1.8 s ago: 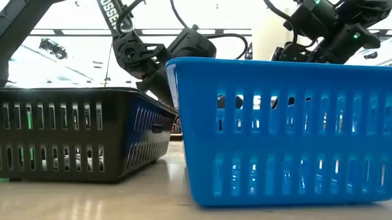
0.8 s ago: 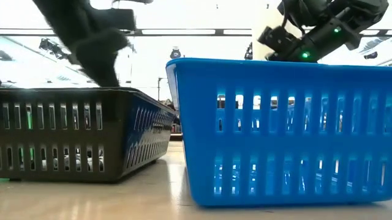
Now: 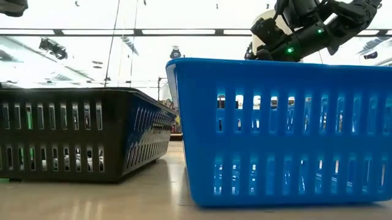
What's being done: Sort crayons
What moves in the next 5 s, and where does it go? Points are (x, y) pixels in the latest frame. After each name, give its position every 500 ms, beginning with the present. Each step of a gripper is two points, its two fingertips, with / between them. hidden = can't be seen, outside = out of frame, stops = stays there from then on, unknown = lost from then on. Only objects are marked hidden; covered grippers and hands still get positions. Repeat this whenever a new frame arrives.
robot's left gripper: outside (38, 91)/(41, 90) (126, 76)/(129, 80) (177, 81)/(178, 85) (183, 85)/(184, 88) (185, 83)/(187, 85) (185, 82)/(187, 84) (185, 82)/(187, 84) (185, 82)/(187, 84) (182, 93)/(186, 95) (181, 129)/(187, 129)
robot's right gripper: (230, 74)/(231, 73) (232, 80)/(232, 79) (243, 87)/(241, 87) (244, 84)/(241, 85) (266, 112)/(260, 112) (289, 129)/(281, 127) (291, 141)/(282, 139) (300, 146)/(291, 145) (301, 146)/(298, 146) (287, 127)/(285, 127) (284, 82)/(282, 82)

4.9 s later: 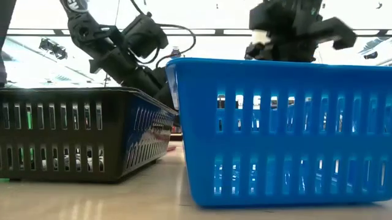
purple crayon: hidden hidden (235, 35) (244, 49) (257, 68) (257, 68) hidden hidden hidden hidden hidden
pink crayon: (168, 149) (171, 147) (174, 145) (176, 143) (177, 143) (183, 144) (183, 144) hidden hidden hidden hidden
robot's left gripper: (182, 125)/(188, 125) (180, 131)/(186, 131) (174, 133)/(181, 133) (174, 138)/(181, 137) (171, 138)/(180, 138) (165, 148)/(171, 149) (169, 144)/(170, 144) (174, 132)/(174, 132) (199, 79)/(199, 79) (231, 74)/(231, 73) (247, 88)/(243, 88)
robot's right gripper: (278, 87)/(276, 87) (281, 41)/(277, 43) (255, 28)/(249, 31) (289, 59)/(281, 62) (284, 68)/(276, 70) (283, 67)/(275, 70) (271, 78)/(264, 80) (253, 55)/(240, 58) (262, 66)/(259, 64) (277, 73)/(274, 72) (280, 75)/(276, 74)

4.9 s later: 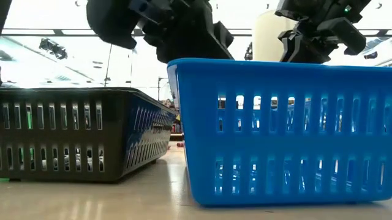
magenta crayon: (189, 145) (189, 145) (189, 145) (189, 145) (188, 145) (187, 145) hidden hidden hidden (298, 169) (298, 169)
robot's left gripper: (247, 88)/(245, 88) (231, 72)/(231, 74) (206, 120)/(211, 123) (195, 138)/(199, 141) (188, 153)/(191, 154) (195, 140)/(196, 140) (222, 67)/(221, 67) (242, 57)/(241, 56) (246, 86)/(238, 85) (205, 79)/(202, 83) (173, 109)/(175, 114)
robot's right gripper: (280, 75)/(276, 74) (281, 74)/(278, 73) (281, 71)/(278, 71) (286, 66)/(282, 66) (286, 65)/(282, 66) (285, 65)/(281, 65) (289, 71)/(285, 70) (288, 71)/(284, 70) (288, 70)/(283, 69) (278, 69)/(275, 68) (269, 69)/(266, 68)

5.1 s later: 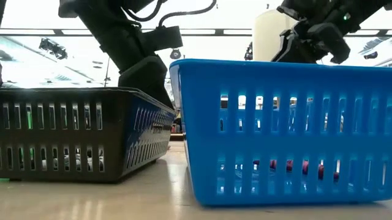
black slotted basket: (82, 134) (82, 134) (82, 134) (82, 134) (81, 113) (81, 129) (81, 134) stops
dark pink crayon: (158, 147) (158, 147) (159, 147) (164, 147) (164, 147) hidden hidden hidden (233, 48) (259, 40) (268, 72)
robot's left gripper: (171, 109)/(173, 113) (165, 122)/(171, 123) (162, 140)/(170, 138) (155, 151)/(163, 151) (155, 151)/(155, 151) (161, 130)/(161, 131) (190, 100)/(190, 101) (211, 70)/(211, 70) (225, 48)/(225, 48) (253, 33)/(252, 33) (255, 58)/(248, 59)
robot's right gripper: (267, 71)/(265, 70) (264, 75)/(263, 74) (263, 73)/(262, 71) (259, 66)/(257, 65) (259, 66)/(258, 65) (260, 67)/(258, 66) (260, 66)/(258, 65) (261, 68)/(259, 67) (261, 68)/(259, 67) (260, 67)/(259, 66) (270, 75)/(267, 75)

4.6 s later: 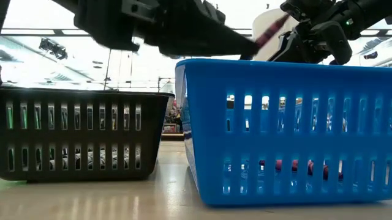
dark pink crayon: (265, 38) (268, 80) (272, 123) (276, 166) stops
robot's left gripper: (255, 46)/(254, 46) (250, 58)/(242, 59) (232, 73)/(228, 77) (223, 80)/(218, 86) (211, 80)/(206, 85) (210, 81)/(205, 86) (208, 79)/(203, 84) (205, 75)/(201, 80) (200, 83)/(196, 89) (207, 81)/(208, 85) (209, 84)/(212, 87)
robot's right gripper: (261, 68)/(259, 67) (278, 81)/(274, 81) (315, 99)/(306, 100) (320, 123)/(306, 122) (322, 141)/(306, 140) (312, 145)/(298, 143) (303, 149)/(294, 148) (300, 149)/(298, 149) (273, 122)/(272, 122) (265, 110)/(263, 110) (239, 86)/(238, 86)

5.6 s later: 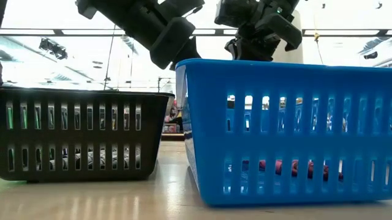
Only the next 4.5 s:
pink crayon: hidden hidden (232, 60) (271, 94) (290, 169) stops
robot's left gripper: (213, 77)/(215, 79) (212, 80)/(212, 80) (216, 56)/(214, 55) (237, 75)/(232, 74) (242, 73)/(235, 77) (236, 87)/(232, 90) (225, 94)/(223, 95) (216, 88)/(215, 89) (197, 59)/(197, 60) (197, 60)/(197, 61)
robot's right gripper: (229, 81)/(228, 81) (232, 77)/(229, 78) (283, 56)/(276, 58) (313, 89)/(304, 88) (313, 92)/(305, 90) (292, 97)/(289, 96) (301, 105)/(299, 107) (323, 110)/(319, 112) (338, 131)/(329, 130) (331, 141)/(321, 138)

